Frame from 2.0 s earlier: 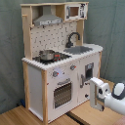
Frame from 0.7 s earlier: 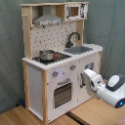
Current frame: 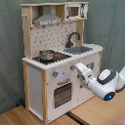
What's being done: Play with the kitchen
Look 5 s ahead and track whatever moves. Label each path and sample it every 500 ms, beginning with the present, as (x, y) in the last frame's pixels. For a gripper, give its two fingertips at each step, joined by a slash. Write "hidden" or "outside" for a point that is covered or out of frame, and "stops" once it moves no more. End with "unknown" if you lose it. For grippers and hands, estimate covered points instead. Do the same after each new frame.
gripper: (75, 67)/(78, 75) (72, 68)/(75, 75) (67, 71)/(70, 77) (63, 73)/(66, 79) (60, 74)/(63, 81) (58, 73)/(60, 80) (56, 70)/(57, 79) (54, 71)/(54, 81) (54, 72)/(55, 80) (55, 69)/(56, 77) (56, 74)/(56, 74)

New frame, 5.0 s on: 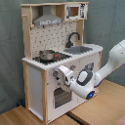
gripper: (56, 74)/(56, 74) (56, 74)/(56, 74) (56, 74)/(56, 74) (56, 74)/(56, 74) (56, 74)/(56, 74) (56, 74)/(56, 74) (56, 74)/(56, 74) (56, 74)/(56, 74) (55, 74)/(55, 74) (54, 75)/(58, 73) (52, 76)/(60, 73)

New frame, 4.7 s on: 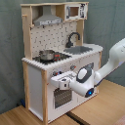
gripper: (52, 75)/(60, 72) (53, 77)/(61, 74) (57, 80)/(65, 78) (60, 77)/(68, 76) (61, 76)/(69, 77) (63, 76)/(70, 78) (66, 75)/(72, 79) (67, 75)/(72, 80) (69, 75)/(73, 81) (70, 75)/(73, 83) (72, 75)/(73, 84)

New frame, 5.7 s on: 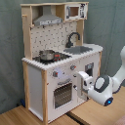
gripper: (74, 76)/(74, 85) (76, 76)/(75, 86) (76, 76)/(75, 86) (76, 76)/(74, 86) (76, 76)/(74, 85) (73, 76)/(72, 85) (71, 75)/(70, 85) (70, 76)/(69, 85) (69, 81)/(69, 81) (69, 81)/(69, 81) (70, 81)/(70, 81)

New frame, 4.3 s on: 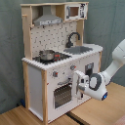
white oven door with window: (63, 96) (64, 96) (65, 97) (65, 97) (65, 97) (66, 98) (67, 99) (68, 100) (69, 101) (69, 101) (67, 99)
gripper: (69, 81)/(69, 81) (69, 81)/(69, 81) (70, 82)/(70, 82) (71, 82)/(71, 82) (71, 82)/(71, 82) (72, 83)/(72, 83) (74, 85)/(74, 85) (75, 87)/(75, 87) (77, 89)/(77, 89) (80, 84)/(78, 95) (81, 81)/(79, 91)

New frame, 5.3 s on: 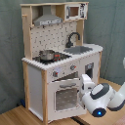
gripper: (80, 79)/(78, 89) (79, 75)/(78, 86) (78, 71)/(78, 81) (77, 66)/(79, 76) (77, 61)/(80, 71) (77, 56)/(81, 66) (77, 51)/(82, 61) (78, 48)/(85, 57) (79, 47)/(87, 55) (81, 47)/(90, 54) (83, 47)/(93, 52)

